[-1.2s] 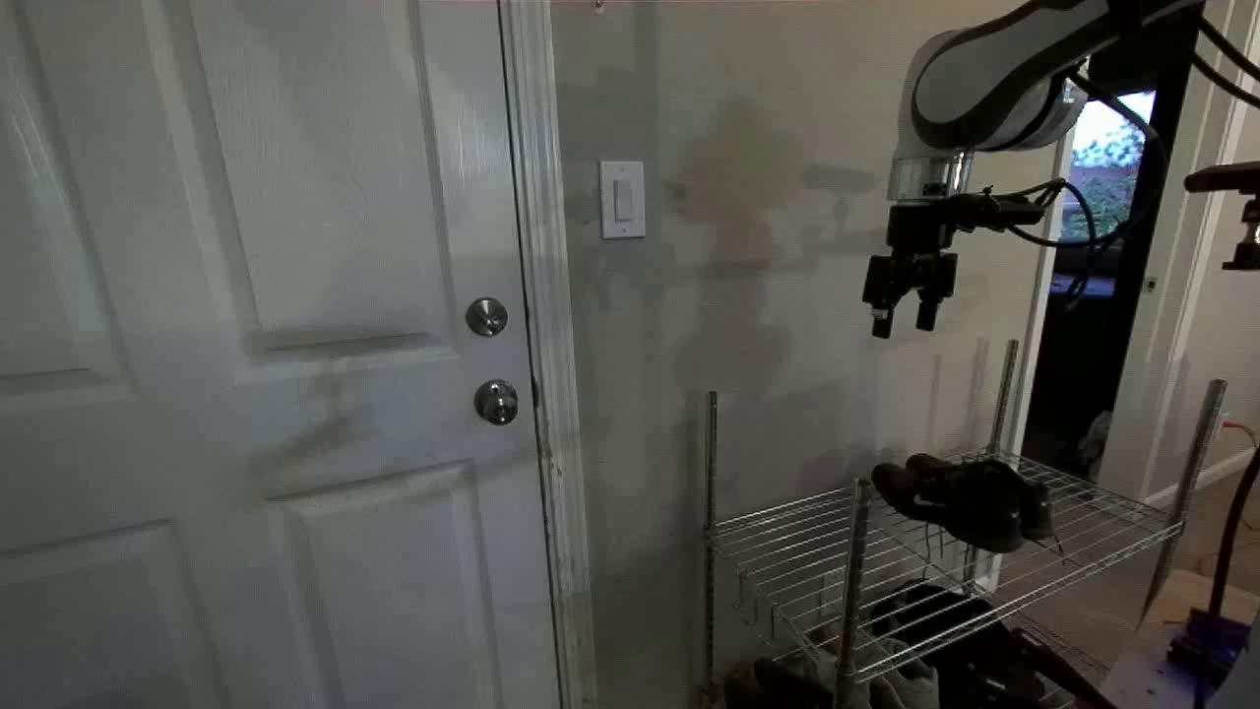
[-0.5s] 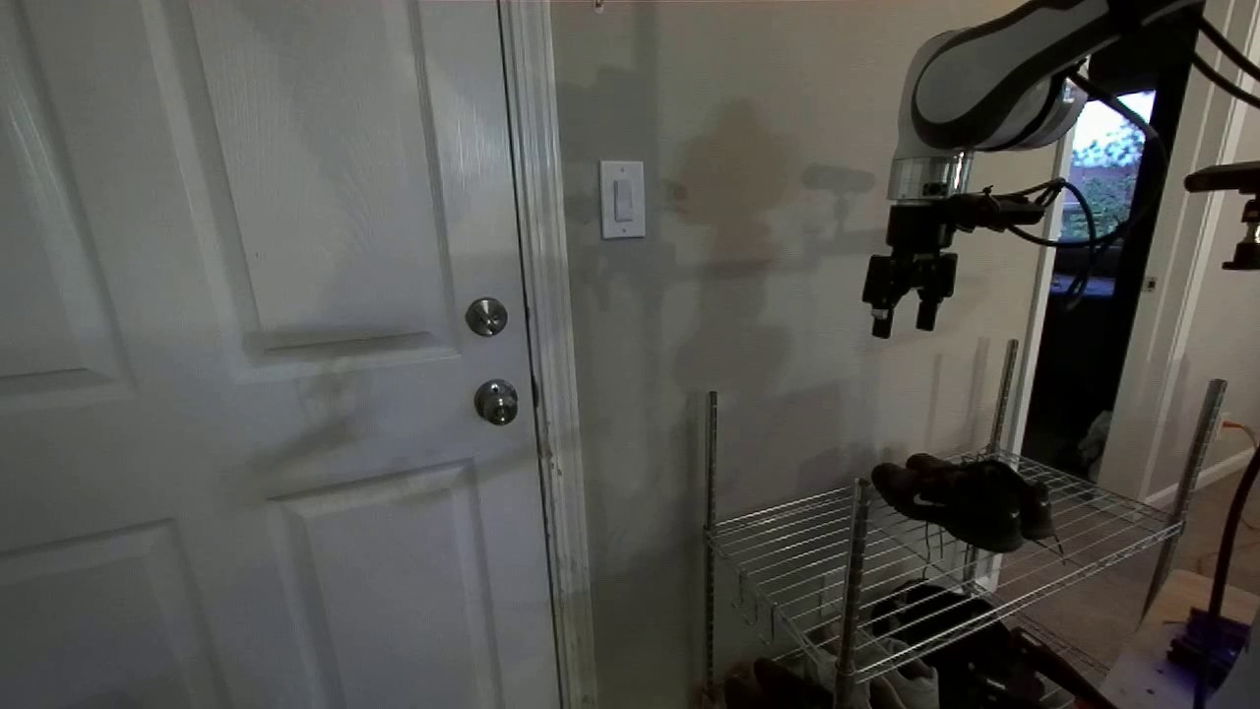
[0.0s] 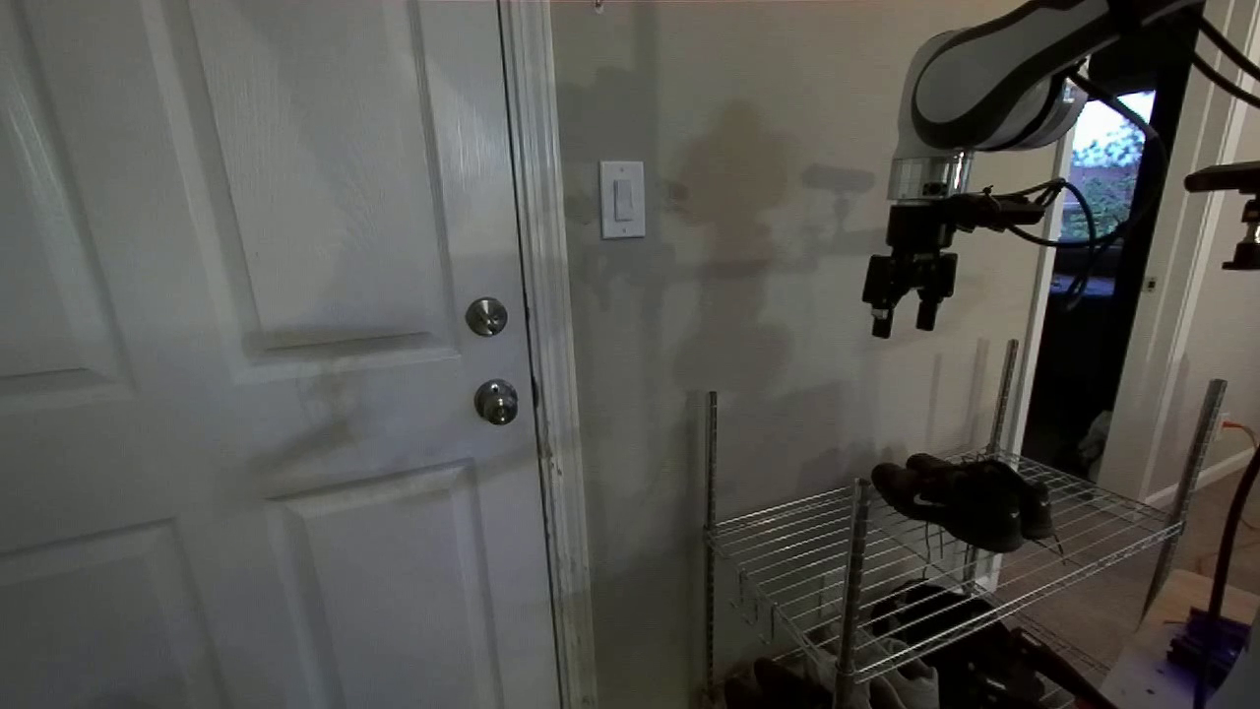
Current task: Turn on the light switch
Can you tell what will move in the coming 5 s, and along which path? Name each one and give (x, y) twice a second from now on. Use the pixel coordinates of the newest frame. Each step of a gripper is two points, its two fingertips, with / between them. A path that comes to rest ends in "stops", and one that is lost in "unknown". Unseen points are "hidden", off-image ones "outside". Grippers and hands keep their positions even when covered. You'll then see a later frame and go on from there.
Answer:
gripper: (924, 330)/(882, 337) (916, 337)/(884, 343) (883, 338)/(871, 340) (832, 305)/(832, 305) (819, 274)/(819, 274) (819, 279)/(819, 279) (808, 270)/(808, 270) (766, 247)/(765, 247) (711, 225)/(711, 225) (674, 217)/(673, 217) (658, 200)/(658, 200)

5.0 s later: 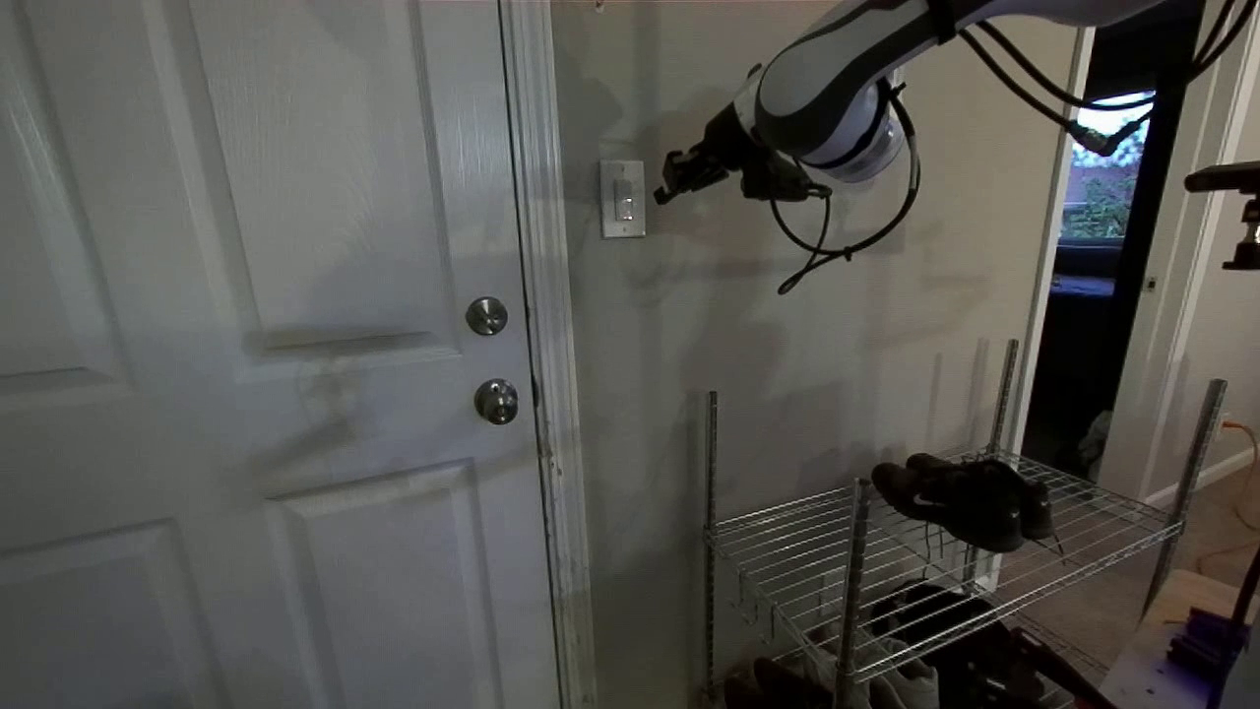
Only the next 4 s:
gripper: (658, 200)/(658, 200) (659, 201)/(658, 201) (655, 199)/(654, 199) (645, 201)/(645, 201) (629, 195)/(629, 195) (632, 196)/(632, 196) (630, 195)/(630, 195) (617, 172)/(617, 172) (615, 167)/(615, 167)

